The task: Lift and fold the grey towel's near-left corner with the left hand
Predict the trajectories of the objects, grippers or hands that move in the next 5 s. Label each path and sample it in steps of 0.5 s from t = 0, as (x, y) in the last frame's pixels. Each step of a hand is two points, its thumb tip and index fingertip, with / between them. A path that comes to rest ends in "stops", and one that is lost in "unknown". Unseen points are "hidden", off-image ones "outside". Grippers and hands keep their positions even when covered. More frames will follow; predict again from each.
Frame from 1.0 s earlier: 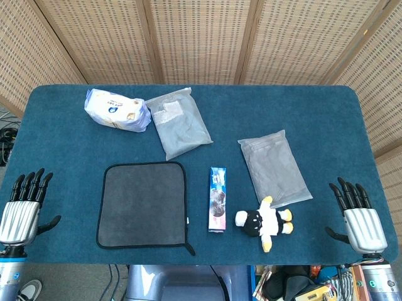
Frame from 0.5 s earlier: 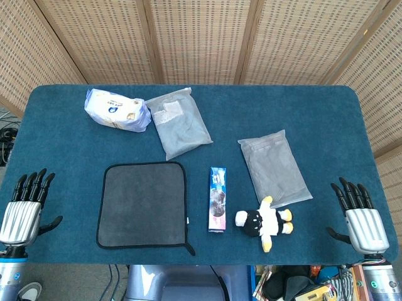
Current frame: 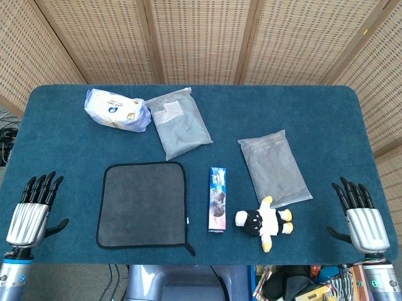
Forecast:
grey towel with green underside: (143, 205) (143, 205) (143, 205) (143, 205) (143, 205) (144, 205) (144, 205) (144, 204) (144, 204) (145, 203) (149, 198)
left robot hand: (68, 220)/(62, 177) (73, 237)/(78, 194) (82, 250)/(94, 215) (91, 250)/(106, 219) (99, 246)/(113, 217) (103, 242)/(116, 218) (107, 237)/(117, 219) (108, 234)/(113, 223) (106, 230)/(110, 221) (107, 220)/(112, 210) (113, 204)/(118, 192)
right robot hand: (328, 228)/(333, 183) (329, 227)/(336, 183) (330, 227)/(338, 182) (332, 225)/(341, 181) (332, 224)/(343, 180) (334, 224)/(345, 179) (334, 224)/(346, 179) (333, 224)/(346, 179) (332, 224)/(344, 180) stops

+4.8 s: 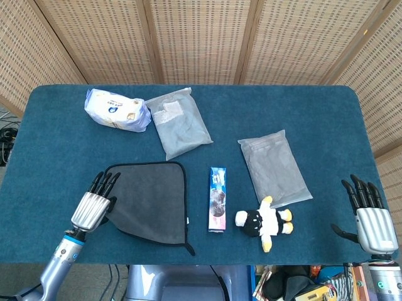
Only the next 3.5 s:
grey towel with green underside: (146, 201) (152, 194) (158, 191) (159, 191) stops
left robot hand: (110, 213)/(115, 201) (119, 191)/(123, 180) (134, 177)/(139, 167) (146, 177)/(151, 166) (155, 177)/(160, 166) (153, 177)/(163, 154) (154, 180)/(168, 144) (120, 200)/(131, 160)

